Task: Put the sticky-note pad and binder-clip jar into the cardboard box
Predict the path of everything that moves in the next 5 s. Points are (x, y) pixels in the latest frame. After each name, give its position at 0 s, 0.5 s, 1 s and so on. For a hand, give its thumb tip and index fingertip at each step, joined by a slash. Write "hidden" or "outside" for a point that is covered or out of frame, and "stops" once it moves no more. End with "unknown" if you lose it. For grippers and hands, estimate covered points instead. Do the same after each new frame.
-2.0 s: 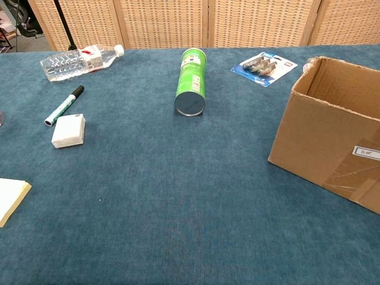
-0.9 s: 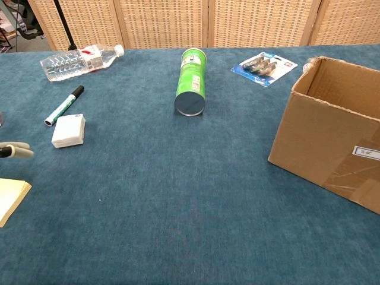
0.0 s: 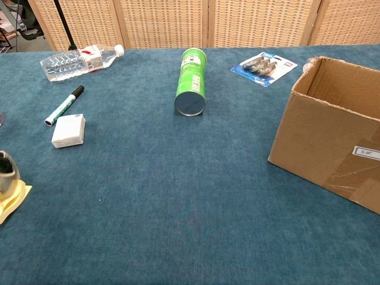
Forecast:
yellow sticky-note pad: (8, 199) (85, 133) (190, 151) (203, 167) stops
left robot hand: (0, 220)/(5, 191) (74, 156)/(93, 123) (176, 178)/(205, 150) (166, 163)/(227, 78) outside outside outside outside outside outside outside
right robot hand: outside outside outside outside outside outside (319, 109)/(233, 17) (231, 147)/(142, 94) (225, 159)/(144, 128) (234, 157)/(152, 138) (248, 164)/(170, 152)

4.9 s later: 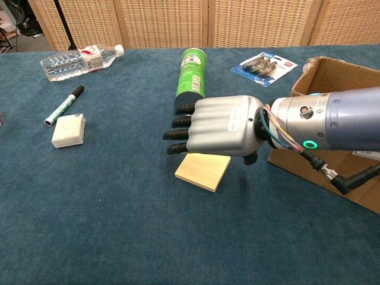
yellow sticky-note pad: (203, 167) (203, 167) (207, 169) (200, 156) (213, 82) (309, 47) (361, 61) (363, 84) hidden hidden hidden
right robot hand: (247, 162)/(168, 151) (253, 171)/(177, 154) (251, 177)/(185, 158) (233, 162)/(179, 140) (244, 93)/(194, 58) (337, 59)/(287, 25) (376, 73)/(340, 40) (379, 95)/(339, 53) outside outside outside

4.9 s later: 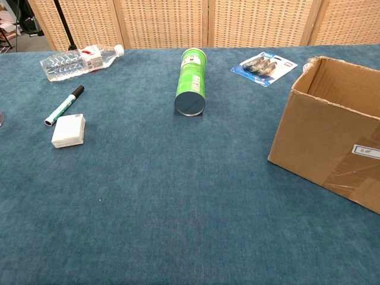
clear jar of binder clips: (1, 119) (1, 116) (1, 100) (23, 86) (115, 110) (165, 160) (166, 174) (167, 180) stops
left robot hand: outside outside outside outside (90, 135)/(152, 81) (139, 181)/(202, 137) (103, 149)/(168, 77) outside outside outside outside
right robot hand: outside outside outside outside outside outside outside outside outside (320, 170)/(203, 125) (258, 178)/(153, 144)

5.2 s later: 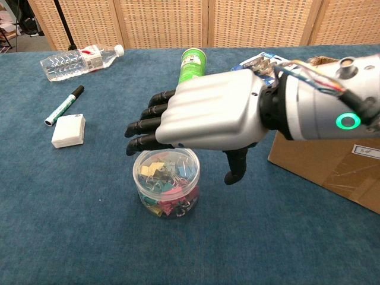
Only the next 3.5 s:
clear jar of binder clips: (167, 180) (167, 180) (167, 182) (153, 160) (221, 9) (347, 28) (371, 73) hidden
right robot hand: (227, 181)/(128, 153) (217, 187)/(129, 160) (202, 183)/(131, 164) (189, 165)/(114, 135) (265, 11)/(187, 0) outside outside outside

